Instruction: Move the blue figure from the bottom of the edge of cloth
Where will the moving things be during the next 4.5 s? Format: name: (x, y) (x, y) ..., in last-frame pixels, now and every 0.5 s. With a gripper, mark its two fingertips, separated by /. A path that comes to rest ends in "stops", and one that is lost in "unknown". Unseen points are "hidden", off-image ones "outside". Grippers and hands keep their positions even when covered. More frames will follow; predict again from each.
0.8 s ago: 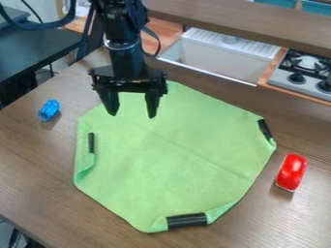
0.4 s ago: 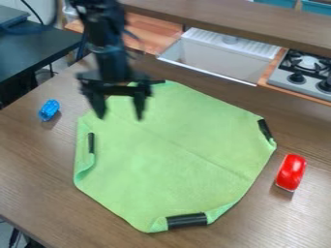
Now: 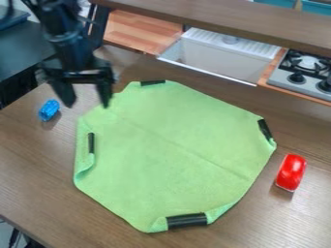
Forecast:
blue cylindrical toy: (49, 110) (49, 110) (48, 110) (44, 109) (41, 108) (61, 101) (102, 108) (149, 148) (175, 179) (176, 180)
black robot gripper: (70, 107)/(106, 107) (41, 100)/(75, 102) (25, 98)/(55, 101) (28, 105)/(52, 109) (32, 112)/(50, 117) (51, 105)/(68, 110) (94, 112)/(110, 119) (141, 151)/(157, 161) (165, 181)/(183, 192) (163, 180)/(184, 195)

